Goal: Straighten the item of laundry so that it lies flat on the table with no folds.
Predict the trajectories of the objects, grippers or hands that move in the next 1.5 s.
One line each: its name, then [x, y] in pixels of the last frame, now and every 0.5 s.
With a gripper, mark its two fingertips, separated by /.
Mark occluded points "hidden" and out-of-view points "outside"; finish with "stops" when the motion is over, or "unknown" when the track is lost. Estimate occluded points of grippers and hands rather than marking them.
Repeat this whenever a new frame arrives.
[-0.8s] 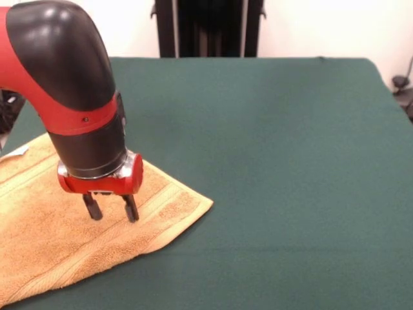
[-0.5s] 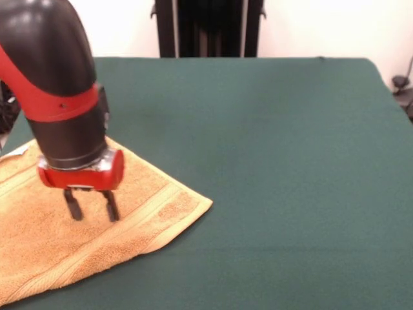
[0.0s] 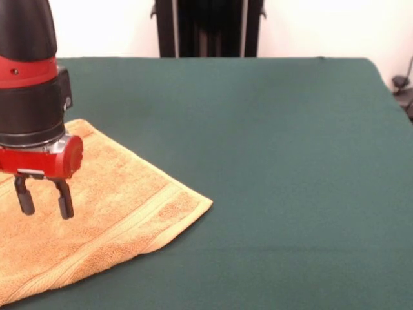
robot gripper: [29, 214]/[68, 218] [28, 213]/[68, 217] [32, 215]/[71, 219] [38, 221]/[77, 224]

